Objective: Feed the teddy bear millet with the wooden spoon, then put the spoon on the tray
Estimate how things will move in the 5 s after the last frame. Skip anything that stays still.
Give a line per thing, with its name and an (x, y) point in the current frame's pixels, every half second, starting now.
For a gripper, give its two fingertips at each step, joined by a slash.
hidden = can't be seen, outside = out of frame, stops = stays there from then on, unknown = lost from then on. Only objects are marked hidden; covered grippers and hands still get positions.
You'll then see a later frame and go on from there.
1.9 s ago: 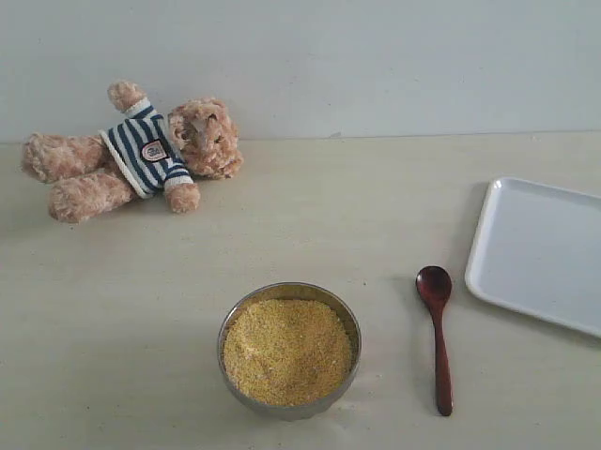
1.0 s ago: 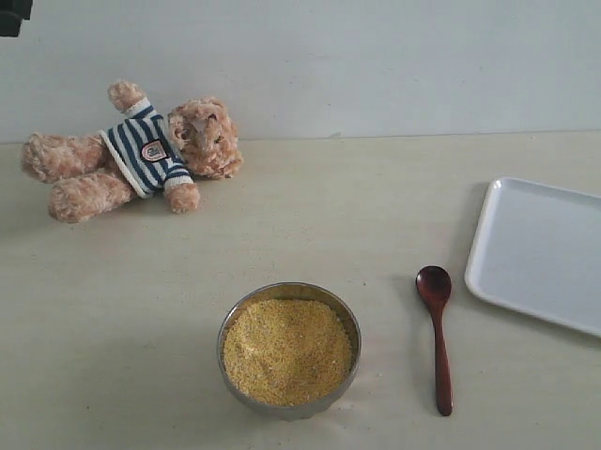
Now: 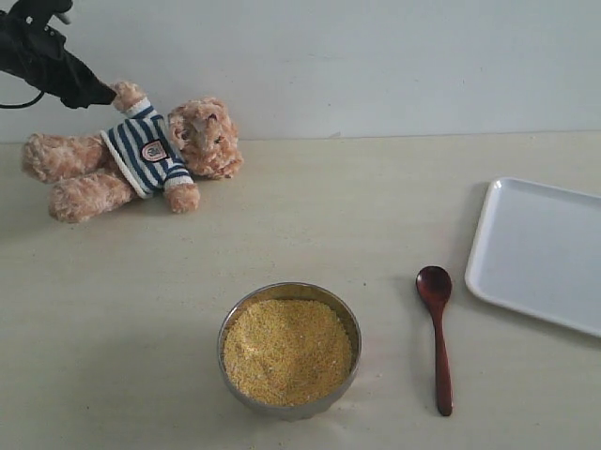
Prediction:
teddy bear in striped sweater: (134, 156) (134, 156) (133, 155) (143, 149) (154, 146) (153, 82) (148, 130) (130, 194) (118, 233) stops
robot's left gripper: (87, 70)/(119, 99) (118, 121)/(139, 165) (128, 133)/(145, 183) (131, 126)/(154, 173) (153, 141)/(163, 159) (149, 92)/(165, 94) (148, 148)/(168, 141) (105, 229)/(128, 219) (103, 236)/(125, 227) stops
robot's right gripper: outside outside outside outside outside outside outside outside outside outside (482, 205)/(484, 205)

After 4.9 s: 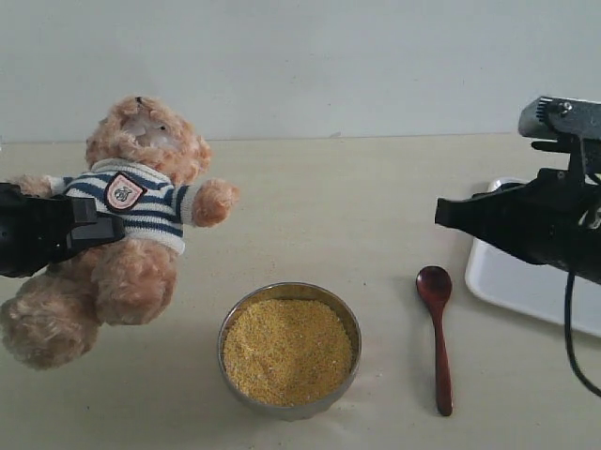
teddy bear in striped sweater: (118, 233) (118, 233) (118, 235) (123, 239) (126, 242) stops
dark wooden spoon: (438, 333) (438, 333) (438, 333) (438, 333) (434, 333) (424, 308) (429, 211) (441, 104) hidden hidden hidden
robot's left gripper: (103, 235)/(125, 227) (104, 235)/(125, 227) (104, 236)/(126, 229) (107, 237)/(129, 229) (114, 242)/(135, 236) stops
robot's right gripper: (477, 209)/(479, 209) (466, 295)/(469, 295) (427, 351)/(495, 351) (412, 335)/(469, 333) (416, 363)/(471, 359) (431, 360)/(447, 359) (394, 288)/(409, 280) (506, 80)/(522, 63) outside outside outside

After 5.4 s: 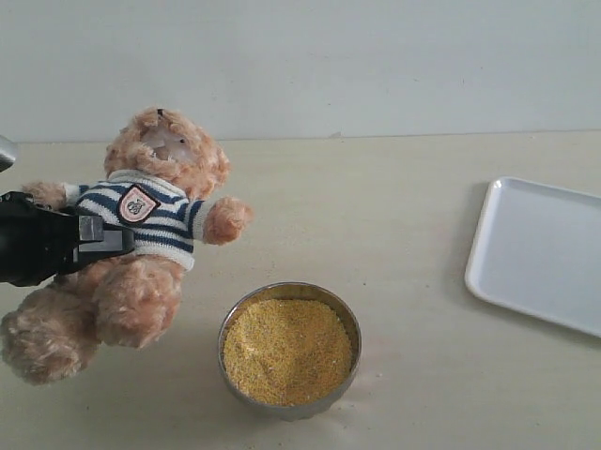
dark wooden spoon: hidden hidden (468, 143) (455, 174) (435, 228) (362, 263) (341, 289) (343, 294) (342, 298) (334, 307) (327, 316)
robot's right gripper: outside (469, 171)/(475, 154) (519, 168)/(526, 152) (480, 190)/(488, 174) (465, 246)/(467, 227) (372, 262)/(370, 244) (367, 303)/(365, 284) (341, 295)/(339, 276) (363, 312)/(360, 293) (355, 318)/(353, 300) (350, 332)/(348, 313)

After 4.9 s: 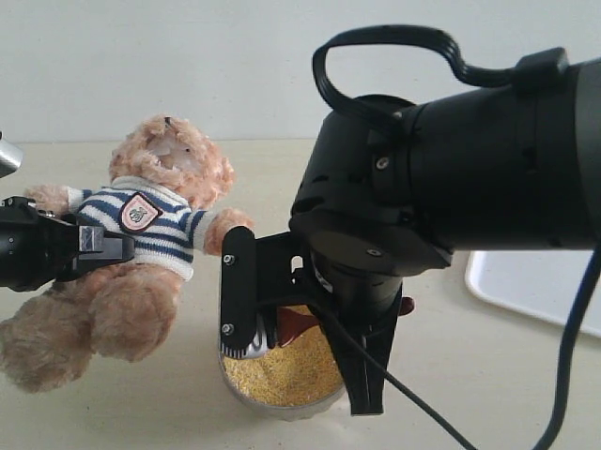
dark wooden spoon: (327, 318) (326, 308) (325, 299) (323, 284) (347, 278) (297, 208) (246, 138) (232, 150) (236, 157) (226, 149) (242, 138)
robot's right gripper: (350, 330)/(349, 312) (351, 334)/(349, 315) (345, 313)/(345, 294) (343, 301)/(347, 284) (370, 294)/(375, 279) (316, 186)/(324, 173) (267, 158)/(276, 147) (251, 169)/(260, 157) (257, 177)/(265, 164) (249, 164)/(253, 148) (269, 155)/(273, 139)

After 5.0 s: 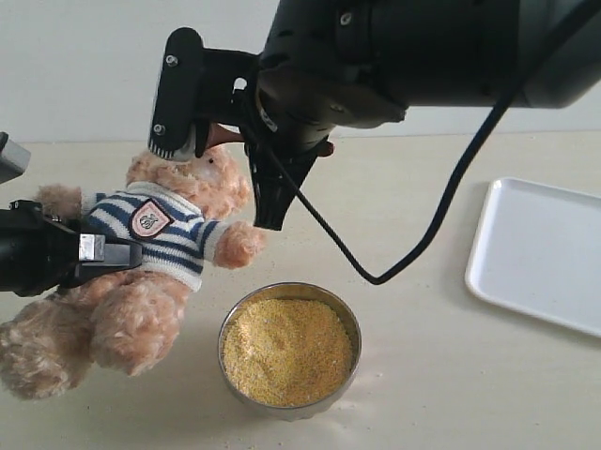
dark wooden spoon: (242, 138) (239, 134) (238, 137) (306, 90) (358, 142) (353, 240) (344, 283) (350, 305) (344, 316) (341, 317) (338, 322)
robot's left gripper: (124, 256)/(144, 254) (126, 256)/(145, 254) (126, 256)/(145, 254) (126, 256)/(145, 255) (124, 257)/(144, 255) (123, 260)/(143, 258) (113, 260)/(134, 259) (108, 259)/(130, 258) stops
robot's right gripper: (269, 155)/(273, 139) (266, 149)/(268, 132) (265, 158)/(269, 141) (298, 89)/(308, 72) (390, 190)/(398, 176) (350, 276)/(356, 260) (347, 305)/(352, 289) (365, 327)/(369, 310) (358, 331)/(362, 314) (353, 331)/(357, 314) (351, 342)/(355, 325)

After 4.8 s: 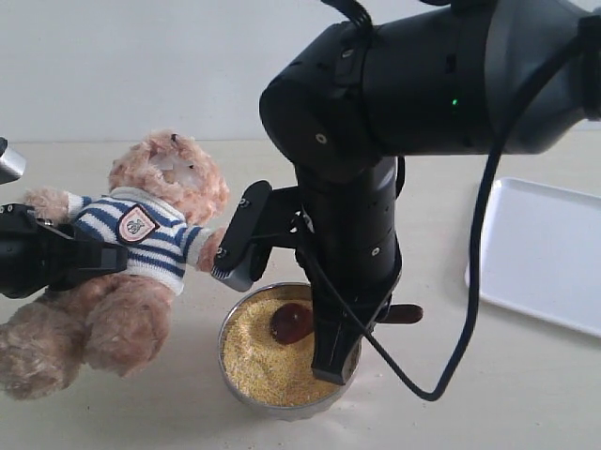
dark wooden spoon: (343, 318) (332, 329) (335, 323) (332, 316) (334, 312) (329, 263) (275, 199) (275, 140) (228, 157) (233, 174) (223, 171)
robot's right gripper: (357, 332)/(361, 315) (346, 345)/(349, 328) (349, 337)/(353, 320) (349, 319)/(353, 302) (349, 343)/(354, 326) (347, 283)/(353, 265) (295, 218)/(303, 202) (286, 158)/(298, 147) (239, 172)/(251, 163) (240, 182)/(250, 172) (241, 188)/(247, 175)

